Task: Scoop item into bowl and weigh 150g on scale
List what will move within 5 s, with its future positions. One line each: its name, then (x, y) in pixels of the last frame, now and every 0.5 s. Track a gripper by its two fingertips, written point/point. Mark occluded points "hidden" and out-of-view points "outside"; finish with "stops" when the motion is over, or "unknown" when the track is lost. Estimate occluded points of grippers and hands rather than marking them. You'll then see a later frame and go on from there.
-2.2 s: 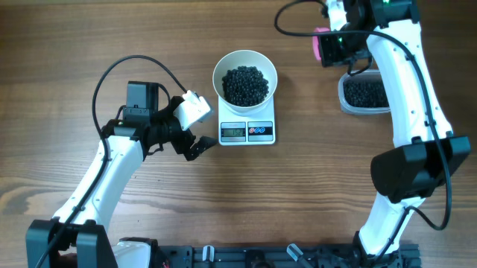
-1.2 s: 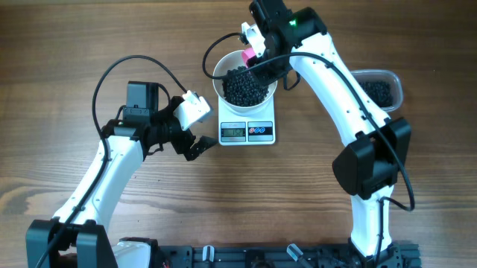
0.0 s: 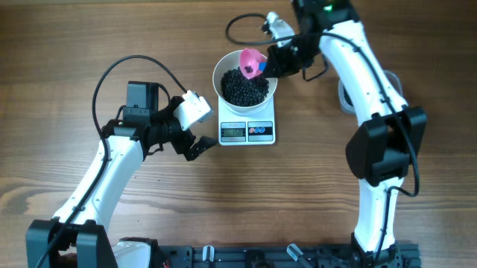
pink scoop with blue handle: (254, 64) (268, 53) (334, 49) (380, 81) hidden (364, 93) (358, 91) (362, 104) (364, 104) (366, 101) (367, 100)
robot's right gripper: (266, 74)/(267, 74) (280, 62)/(281, 62) (348, 65)/(348, 65) (401, 88)/(402, 88) (379, 98)/(380, 98) (364, 94)/(364, 95) (353, 92)/(357, 95) (347, 103)/(375, 125) (353, 97)/(387, 117) (370, 80)/(409, 101) (394, 48)/(446, 54)

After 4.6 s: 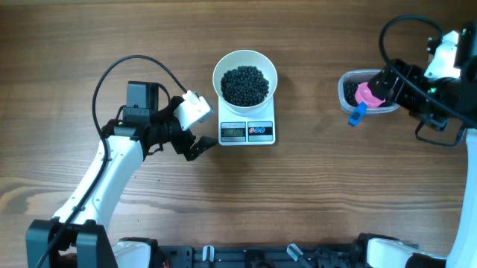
robot's left gripper: (199, 112)/(216, 141) (199, 112)/(216, 141) (200, 112)/(216, 142) (200, 112)/(216, 142) (200, 112)/(216, 142) (200, 112)/(216, 142) (200, 112)/(216, 142) (200, 114)/(216, 143) (176, 105)/(205, 135) (133, 122)/(177, 133) (126, 132)/(168, 137)
robot's right gripper: (370, 83)/(408, 104) (397, 47)/(452, 47) (365, 109)/(414, 105) (355, 131)/(400, 127) (350, 137)/(393, 134) stops

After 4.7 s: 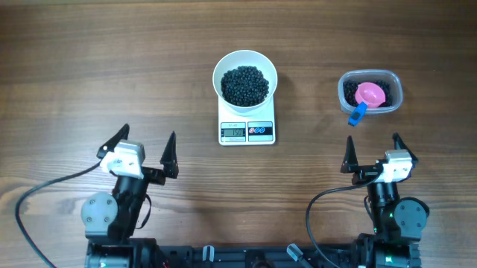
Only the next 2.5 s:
robot's left gripper: (129, 125)/(172, 133) (126, 134)/(168, 139) (132, 140)/(172, 144) stops

